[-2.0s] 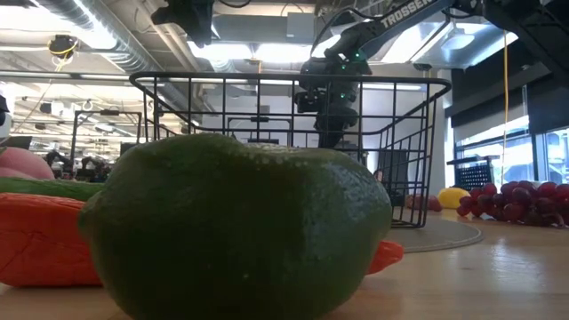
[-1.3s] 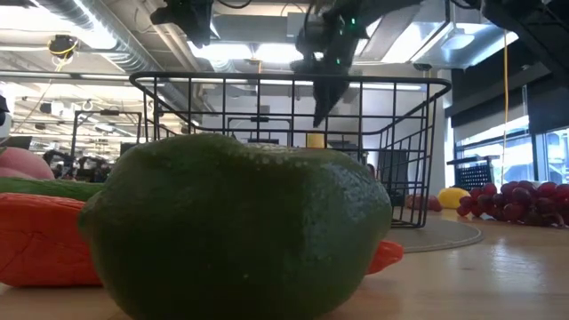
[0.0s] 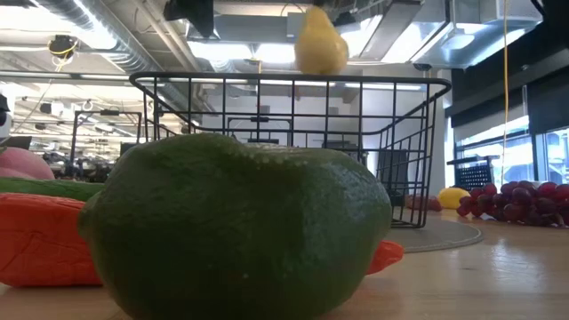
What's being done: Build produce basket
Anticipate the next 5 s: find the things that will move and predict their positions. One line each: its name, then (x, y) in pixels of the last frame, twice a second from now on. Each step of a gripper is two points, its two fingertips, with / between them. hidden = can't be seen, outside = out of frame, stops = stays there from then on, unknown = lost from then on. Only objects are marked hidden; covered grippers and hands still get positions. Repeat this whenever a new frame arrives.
yellow pear: (321, 44) (322, 81) (309, 130) (305, 151) (301, 173) (299, 181) stops
robot's left gripper: (211, 35)/(214, 30) (199, 19)/(200, 12) (196, 9)/(196, 2) (196, 9)/(196, 1) (196, 9)/(196, 1) (195, 9)/(195, 1) (193, 10)/(192, 2) (158, 21)/(161, 15) (152, 13)/(155, 7) (160, 23)/(166, 19) (141, 34)/(149, 31)
robot's right gripper: (319, 4)/(319, 4) (316, 33)/(316, 33) (303, 101)/(303, 101) (297, 136)/(297, 136) (298, 137)/(296, 137) (298, 130)/(293, 131) (306, 110)/(301, 113) (307, 64)/(303, 68) (330, 11)/(326, 17) outside outside

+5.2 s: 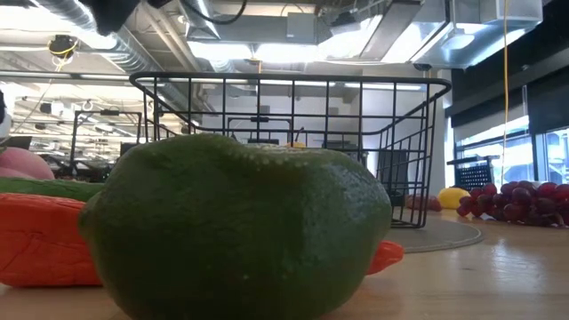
robot's left gripper: (109, 36)/(117, 31) (59, 52)/(64, 44) (50, 55)/(53, 47) (51, 54)/(53, 48) (47, 88)/(48, 83) (29, 117)/(31, 116) outside outside outside outside outside

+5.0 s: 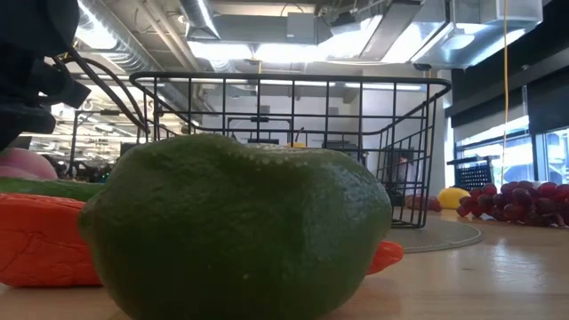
pink peach with green leaf: (17, 180) (25, 180) (25, 179) (27, 141) (72, 94) (142, 56) (190, 52) (233, 68) (234, 81) (232, 95) (230, 120)
robot's left gripper: outside outside outside outside (33, 71)/(33, 71) (125, 27)/(125, 27) (177, 33)/(177, 33) (222, 51)/(222, 51) (229, 61)/(229, 61) (228, 73)/(228, 73) (224, 98)/(224, 98)

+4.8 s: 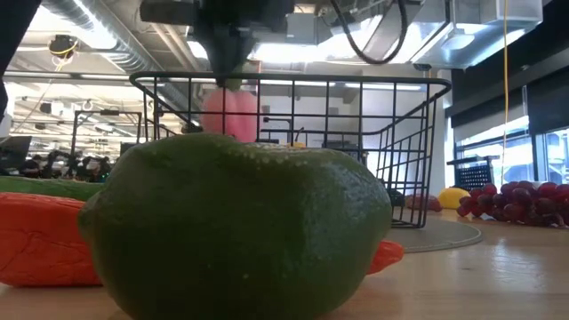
pink peach with green leaf: (230, 116) (230, 124) (230, 127) (230, 127) (230, 127) (229, 127) (223, 134) (222, 142) (222, 147) stops
robot's left gripper: (224, 92)/(224, 92) (224, 101)/(223, 101) (219, 108)/(219, 108) (218, 109)/(218, 109) (219, 109)/(217, 109) (221, 109)/(216, 109) (222, 96)/(217, 96) (214, 61)/(212, 59) (181, 11)/(183, 4) outside outside
robot's right gripper: outside outside outside outside outside outside outside outside outside outside (413, 7)/(418, 14)

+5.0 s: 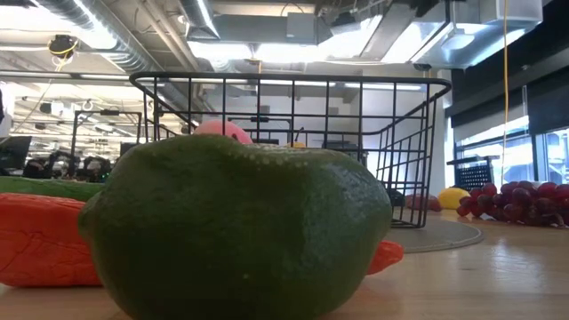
reddish sweet potato: (421, 203) (421, 203) (421, 203) (421, 203) (421, 203) (421, 203) (420, 203) (416, 202) (405, 194) (392, 180) (357, 86)
robot's left gripper: outside (179, 1)/outside (178, 16)/(181, 15) (174, 25)/(177, 24) stops
robot's right gripper: (411, 10)/(416, 17) (389, 66)/(397, 70) (390, 115)/(399, 117) (404, 139)/(412, 140) (410, 156)/(418, 158) (412, 178)/(431, 176) (415, 193)/(434, 190) (410, 207)/(429, 205) (415, 207)/(419, 206) (393, 186)/(397, 185) (361, 99)/(365, 99)

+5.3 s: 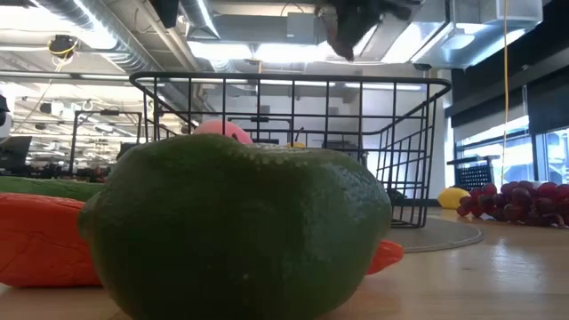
yellow pear: (299, 181) (299, 181) (299, 181) (298, 181) (296, 181) (290, 180) (285, 180) stops
pink peach with green leaf: (221, 148) (221, 148) (221, 148) (220, 148) (218, 146) (212, 145) (207, 145) stops
reddish sweet potato: (339, 36) (339, 48) (331, 101) (323, 127) (318, 130) (306, 130) (296, 130) hidden hidden hidden hidden
black wire basket: (290, 150) (290, 150) (290, 150) (289, 150) (288, 149) (282, 148) (276, 147) stops
round grey mat: (297, 234) (297, 234) (297, 234) (296, 234) (293, 234) (288, 234) (283, 235) stops
robot's left gripper: (172, 27)/(175, 27) (173, 27)/(175, 27) (173, 27)/(175, 26) (182, 15)/(180, 11) (182, 15)/(180, 11) (182, 15)/(180, 11) (182, 15)/(180, 11) (182, 15)/(180, 11) (182, 15)/(180, 11) (181, 20)/(180, 17) (171, 36)/(173, 34)
robot's right gripper: (339, 50)/(344, 51) (332, 55)/(337, 57) (329, 126)/(334, 128) (328, 147)/(333, 149) (325, 158)/(329, 159) (311, 155)/(323, 158) (308, 145)/(315, 147) (315, 161)/(322, 163) (316, 162)/(321, 163) (314, 133)/(317, 135) (320, 46)/(323, 50)

